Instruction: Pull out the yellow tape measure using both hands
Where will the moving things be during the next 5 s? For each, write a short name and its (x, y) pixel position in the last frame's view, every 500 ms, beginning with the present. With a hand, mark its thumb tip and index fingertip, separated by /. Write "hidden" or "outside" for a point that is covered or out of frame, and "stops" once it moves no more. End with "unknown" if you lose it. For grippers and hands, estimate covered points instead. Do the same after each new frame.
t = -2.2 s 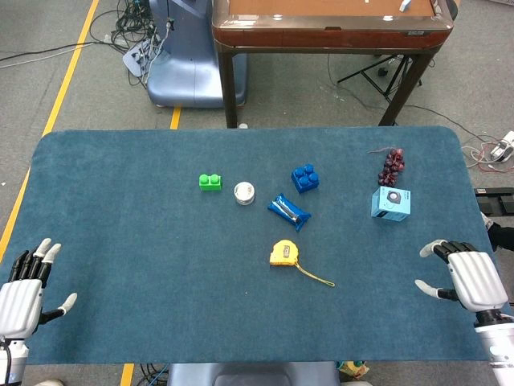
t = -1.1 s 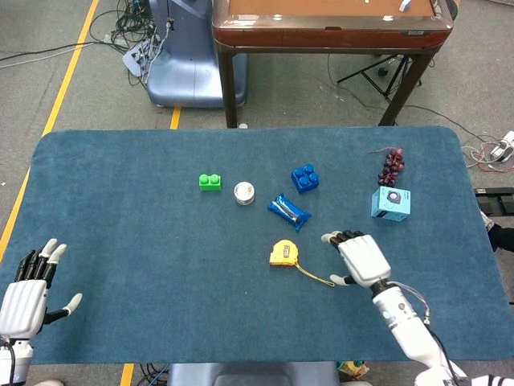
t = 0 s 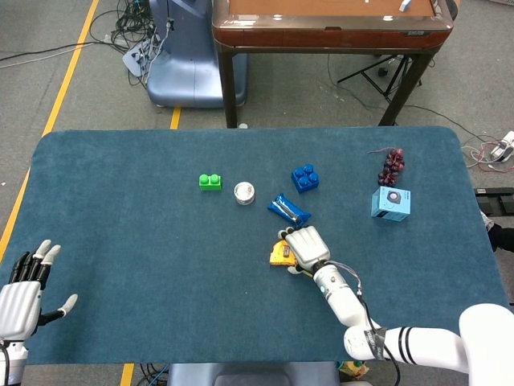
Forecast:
yellow tape measure: (284, 253) (284, 253) (275, 254) (249, 246) (229, 240) (218, 238) (213, 235) stops
left robot hand: (76, 295)/(59, 246) (75, 296)/(58, 247) (87, 286)/(72, 237) (129, 265)/(119, 213) (167, 253)/(156, 200) (186, 248)/(175, 198) (195, 248)/(184, 198) (199, 247)/(188, 198) (199, 246)/(187, 197) (197, 244)/(184, 197) (196, 241)/(182, 195)
right robot hand: (288, 269)/(279, 236) (285, 267)/(278, 238) (276, 268)/(270, 239) (251, 260)/(245, 229) (231, 254)/(226, 221) (220, 253)/(216, 220) (214, 249)/(213, 218) stops

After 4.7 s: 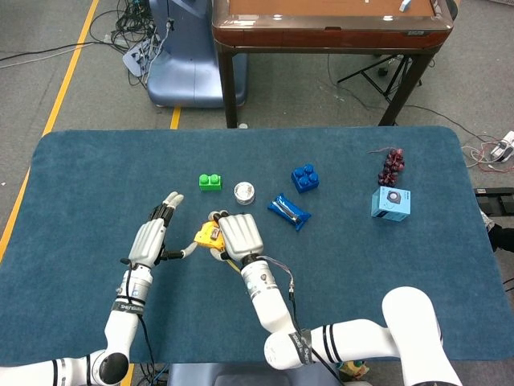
yellow tape measure: (210, 236) (212, 237) (214, 238) (215, 239) (216, 238) (216, 236) (217, 235) (219, 234) (221, 231) (229, 230) (241, 232)
left robot hand: (196, 243)/(182, 196) (195, 241)/(181, 194) (191, 237)/(175, 191) (182, 232)/(164, 188) (176, 232)/(162, 194) (174, 231)/(170, 212) (172, 227)/(171, 218) (168, 225)/(170, 223) (163, 225)/(166, 223) (161, 224)/(164, 223) (157, 225)/(161, 224)
right robot hand: (212, 250)/(210, 218) (214, 251)/(212, 220) (216, 252)/(214, 221) (218, 253)/(215, 221) (218, 251)/(215, 220) (219, 250)/(216, 219) (219, 249)/(217, 217) (221, 247)/(219, 216) (223, 244)/(221, 214) (231, 244)/(229, 213) (243, 246)/(240, 214)

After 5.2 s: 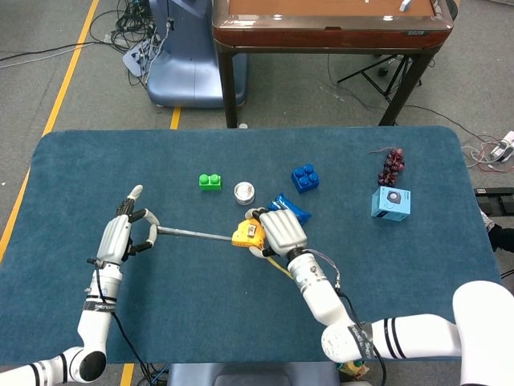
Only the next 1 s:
yellow tape measure: (248, 234) (267, 237) (287, 240)
right robot hand: (251, 248)/(247, 216) (269, 252)/(265, 220) (288, 253)/(284, 221)

